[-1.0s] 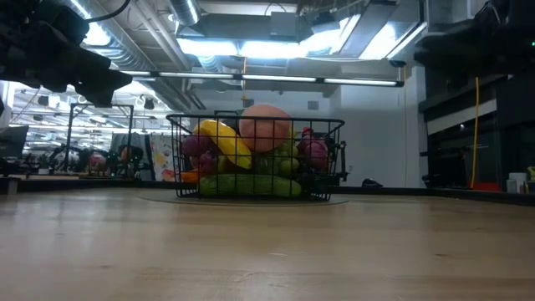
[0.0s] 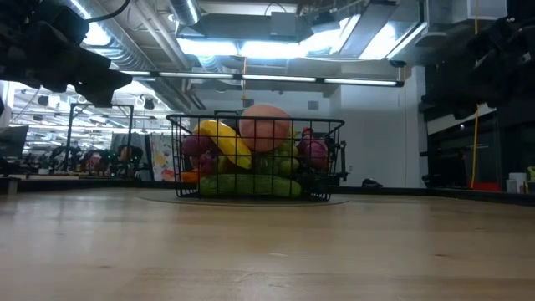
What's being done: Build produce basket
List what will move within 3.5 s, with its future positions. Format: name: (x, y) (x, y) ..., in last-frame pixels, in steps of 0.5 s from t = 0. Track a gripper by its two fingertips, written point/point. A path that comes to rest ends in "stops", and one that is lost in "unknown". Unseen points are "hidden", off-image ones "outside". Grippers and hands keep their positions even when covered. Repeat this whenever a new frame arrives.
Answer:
robot's right gripper: (432, 90)/(423, 99) (429, 69)/(418, 79) (439, 67)/(424, 77) stops

